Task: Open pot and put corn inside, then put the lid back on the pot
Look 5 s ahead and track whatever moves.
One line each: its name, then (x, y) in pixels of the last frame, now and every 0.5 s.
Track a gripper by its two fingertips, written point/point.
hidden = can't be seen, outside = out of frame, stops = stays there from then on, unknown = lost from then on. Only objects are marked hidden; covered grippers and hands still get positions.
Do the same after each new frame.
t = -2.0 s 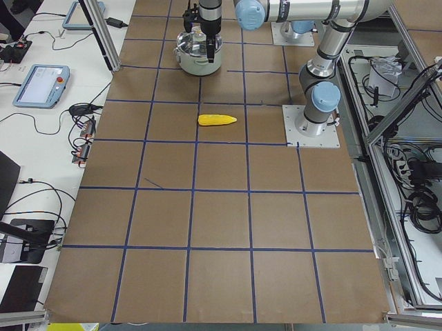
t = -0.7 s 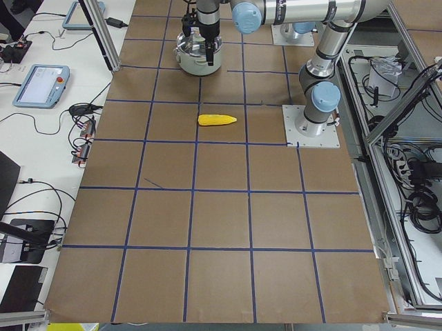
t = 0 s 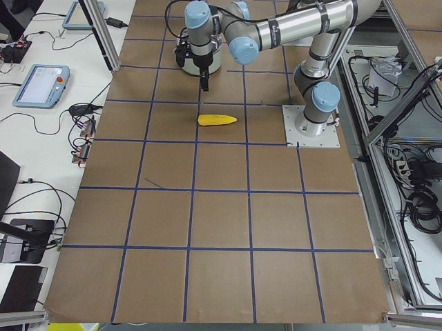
yellow corn cob: (216, 120) (216, 120) (216, 120) (216, 120) (216, 120) (216, 120) (216, 120) (216, 118) (216, 111) (216, 101) (216, 92)
robot's left gripper: (206, 92)/(206, 75) (204, 108)/(201, 93) (211, 113)/(207, 99) (211, 121)/(209, 107) (210, 126)/(210, 112) (209, 126)/(209, 113) (209, 124)/(209, 118) (208, 121)/(208, 117) (207, 114)/(207, 110) (208, 103)/(208, 99) (207, 92)/(207, 88)
robot's right gripper: (197, 11)/(198, 2) (195, 24)/(195, 14) (196, 29)/(197, 19) (195, 33)/(196, 23) (195, 35)/(196, 25) (197, 37)/(198, 27) stops

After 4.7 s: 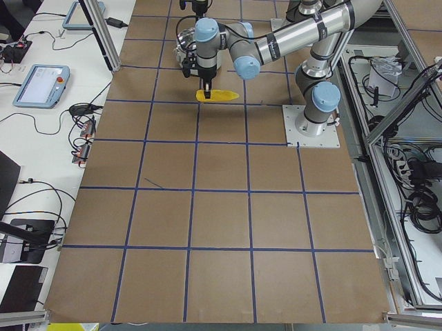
yellow corn cob: (216, 96) (216, 89) (215, 83) (215, 68) (210, 53) (201, 39) (196, 29) (197, 32) (199, 35) (199, 40) (198, 47)
glass pot lid: (199, 40) (200, 28) (200, 17) hidden hidden hidden hidden hidden hidden hidden hidden
robot's left gripper: (208, 98)/(208, 95) (207, 89)/(207, 85) (207, 86)/(207, 83) (206, 73)/(206, 70) (206, 54)/(205, 51) (195, 38)/(194, 35) (185, 31)/(185, 28) (189, 35)/(189, 33) (192, 39)/(192, 36) (191, 40)/(191, 36) (190, 42)/(190, 31)
robot's right gripper: (198, 37)/(199, 32) (200, 30)/(201, 24) (201, 12)/(201, 6) outside outside outside outside outside stops

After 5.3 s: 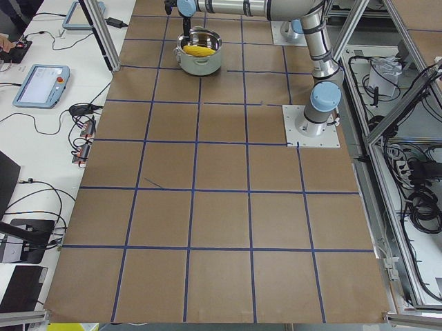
glass pot lid: hidden hidden hidden (199, 21) (198, 24) (196, 30) (193, 37) (195, 38) (196, 40) stops
robot's left gripper: (188, 42)/(189, 31) (180, 48)/(183, 36) (192, 60)/(194, 46) (200, 62)/(203, 47) (205, 60)/(210, 46) (209, 61)/(213, 46) (210, 61)/(214, 47) stops
robot's right gripper: outside outside outside (200, 10)/(200, 4) (196, 21)/(197, 15) (194, 28)/(195, 22) (193, 32)/(194, 27) (195, 35)/(195, 29) (196, 36)/(196, 30) stops

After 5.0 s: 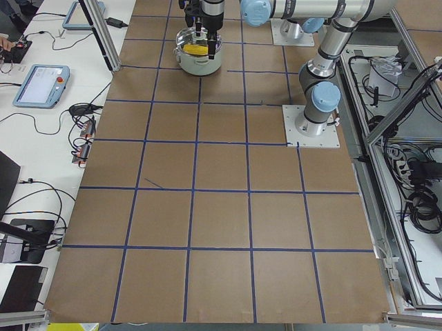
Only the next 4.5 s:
robot's right gripper: (198, 37)/(198, 31) (200, 37)/(200, 32) (199, 37)/(199, 31) (197, 36)/(198, 27) (190, 22)/(191, 12) outside outside outside stops

